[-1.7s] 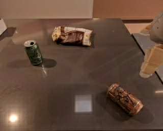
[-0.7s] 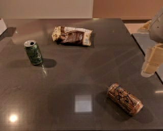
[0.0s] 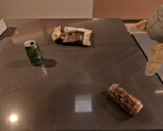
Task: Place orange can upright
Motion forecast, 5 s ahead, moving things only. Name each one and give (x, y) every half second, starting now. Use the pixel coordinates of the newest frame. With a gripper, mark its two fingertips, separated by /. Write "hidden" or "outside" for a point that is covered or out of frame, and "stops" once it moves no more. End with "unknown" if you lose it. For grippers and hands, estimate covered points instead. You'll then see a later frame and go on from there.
robot gripper: (128, 30)/(148, 74) (118, 35)/(151, 75) (113, 42)/(154, 79) (110, 51)/(158, 83) (109, 62)/(161, 84) (108, 72)/(162, 84) (108, 77)/(162, 84) (107, 79)/(162, 83) (105, 75)/(158, 82) (104, 85)/(155, 85) (104, 106)/(153, 86)

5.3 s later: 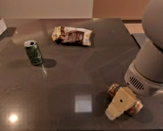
orange can: (125, 99) (125, 99) (125, 99) (125, 99) (125, 99) (125, 99) (126, 97) (123, 93) (118, 85) (113, 77) (111, 73)
robot gripper: (110, 117)/(148, 88) (114, 122)/(146, 88) (116, 121)/(144, 87) (114, 118)/(142, 85) (114, 116)/(140, 85) (119, 111)/(135, 91) (123, 105)/(131, 94) (117, 100)/(129, 91) (111, 92)/(126, 84) (104, 82)/(123, 79) (100, 76)/(122, 79)

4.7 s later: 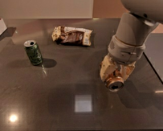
orange can: (112, 75) (111, 71) (110, 69) (111, 66) (115, 60) (114, 56) (112, 58) (109, 61) (107, 62) (106, 63) (104, 64)
robot gripper: (102, 79)/(123, 79) (100, 75)/(121, 79) (98, 72)/(120, 78) (99, 68)/(120, 75) (102, 59)/(123, 70) (103, 53)/(120, 66) (102, 52)/(115, 68) (102, 52)/(110, 71) (103, 52)/(107, 72) (102, 53)/(105, 72) (100, 54)/(103, 73)

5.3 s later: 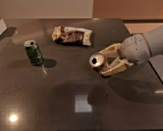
orange can: (101, 65) (95, 66) (93, 65) (94, 65) (94, 65) (93, 68) (91, 72) (91, 73) (90, 74) stops
robot gripper: (98, 54)/(100, 73) (92, 55)/(94, 73) (91, 55)/(92, 73) (92, 54)/(92, 72) (94, 53)/(93, 71) (94, 56)/(92, 73) (93, 60)/(90, 76) (92, 62)/(90, 78) (92, 64)/(89, 79) (91, 61)/(91, 82) (91, 56)/(99, 93)

